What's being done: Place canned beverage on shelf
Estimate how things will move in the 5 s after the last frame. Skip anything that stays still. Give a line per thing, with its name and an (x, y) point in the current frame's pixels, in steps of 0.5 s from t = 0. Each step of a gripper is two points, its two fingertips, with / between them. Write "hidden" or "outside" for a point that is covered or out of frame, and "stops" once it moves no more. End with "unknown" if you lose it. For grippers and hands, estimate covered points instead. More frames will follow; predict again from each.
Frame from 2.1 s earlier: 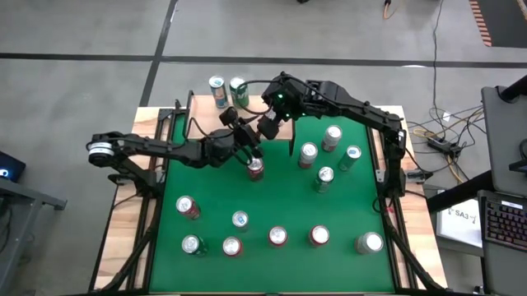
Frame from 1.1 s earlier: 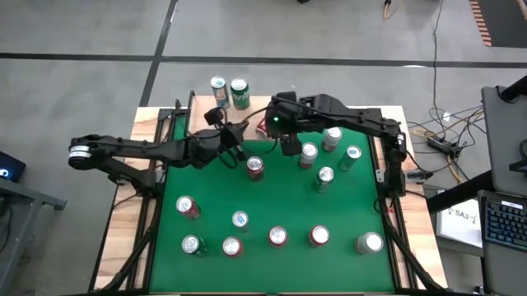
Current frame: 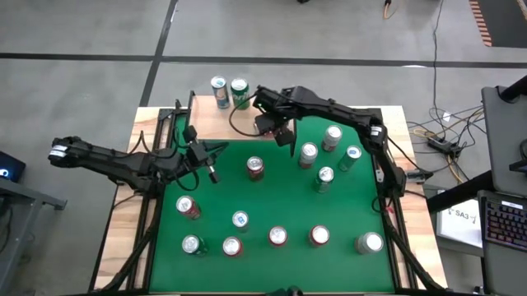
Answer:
dark red soda can: (268, 127) (266, 126) (254, 118) (255, 107) (262, 106) (268, 113) (264, 116) (260, 119) stops
robot's left gripper: (228, 143)/(228, 143) (228, 143)/(228, 143) (227, 142)/(227, 142) (227, 143)/(227, 143) (227, 143)/(227, 143) (227, 143)/(227, 143) (227, 142)/(227, 142) (222, 140)/(222, 140) stops
robot's right gripper: (274, 133)/(267, 116) (271, 130)/(267, 116) (254, 123)/(252, 109) (248, 109)/(254, 95) (256, 109)/(269, 101) (260, 116)/(273, 109) (263, 116)/(277, 110) (250, 120)/(263, 114) (250, 120)/(264, 114) (251, 119)/(266, 112) (251, 117)/(268, 110)

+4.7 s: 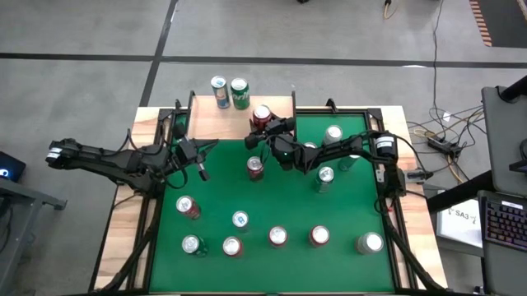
dark red soda can: (262, 120) (262, 120) (262, 120) (262, 120) (262, 120) (262, 120) (263, 118) hidden hidden (271, 110) (275, 106)
robot's right gripper: (250, 118)/(268, 111) (250, 114)/(268, 106) (248, 106)/(268, 98) (238, 115)/(257, 101) (230, 147)/(239, 131) (246, 137)/(249, 135) (251, 121)/(251, 121) (254, 116)/(254, 116) (256, 113)/(256, 113) (264, 111)/(264, 111) (267, 106)/(267, 106)

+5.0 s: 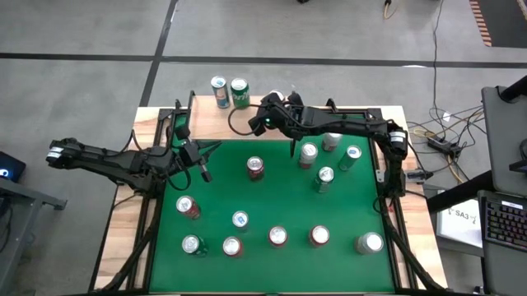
robot's right gripper: (267, 106)/(267, 106) (270, 103)/(270, 103) (264, 114)/(264, 114) (270, 140)/(270, 140) (272, 140)/(272, 140) (273, 136)/(273, 136) (275, 127)/(275, 127) (272, 113)/(272, 113) (273, 102)/(273, 102) (274, 101)/(274, 101) (275, 99)/(275, 99)

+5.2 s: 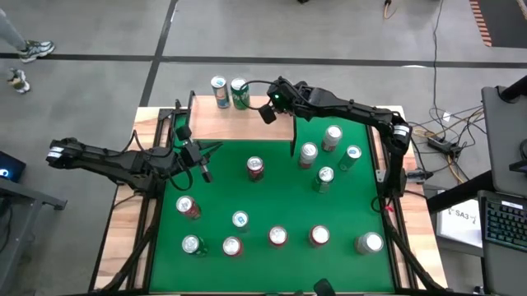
robot's left gripper: (222, 143)/(222, 143) (222, 143)/(222, 143) (222, 143)/(222, 144) (230, 163)/(230, 163) (237, 182)/(237, 182) (240, 186)/(240, 186) (242, 183)/(242, 184) (242, 197)/(242, 197) (240, 203)/(240, 203) (240, 205)/(239, 214) (245, 210)/(242, 226)
robot's right gripper: (276, 99)/(276, 99) (275, 100)/(275, 99) (266, 120)/(266, 120) (283, 144)/(283, 144) (291, 159)/(291, 159) (293, 172)/(293, 172) (288, 175)/(288, 175) (287, 175)/(287, 175) (281, 173)/(281, 173) (280, 172)/(280, 172) (283, 175)/(283, 175)

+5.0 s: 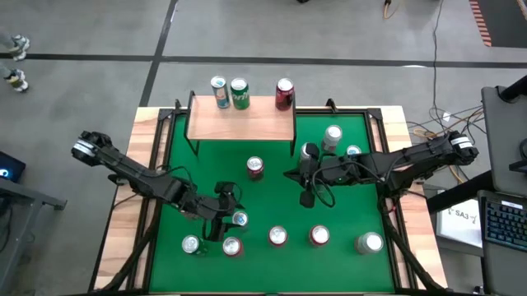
slim blue and silver can: (240, 222) (240, 222) (240, 222) (240, 222) (238, 218) (234, 202) (230, 181) (226, 158) (221, 131) (217, 117) (220, 113)
robot's left gripper: (245, 210)/(242, 226) (246, 212)/(243, 228) (246, 213)/(245, 228) (244, 213)/(243, 228) (243, 212)/(241, 225) (238, 196)/(236, 210) (233, 171)/(231, 186) (227, 147)/(227, 161) (219, 116)/(222, 129) (215, 104)/(219, 115) (219, 102)/(223, 112)

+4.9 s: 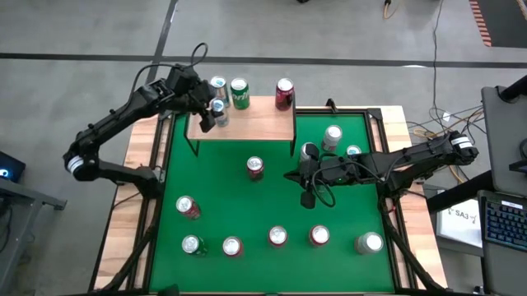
robot's left gripper: (218, 102)/(222, 113) (218, 98)/(223, 109) (216, 95)/(221, 105) (219, 95)/(224, 105) (217, 95)/(224, 105) (217, 95)/(224, 106) (214, 94)/(222, 106) (203, 91)/(211, 104) (203, 110)/(208, 126) (214, 137)/(216, 151) (225, 155)/(226, 170)
robot's right gripper: (283, 176)/(283, 176) (283, 176)/(283, 176) (283, 176)/(283, 176) (283, 176)/(283, 176) (283, 176)/(283, 176) (283, 176)/(283, 176) (283, 176)/(283, 176) (283, 176)/(283, 176) (280, 173)/(280, 173) (278, 160)/(278, 160) (281, 162)/(281, 162)

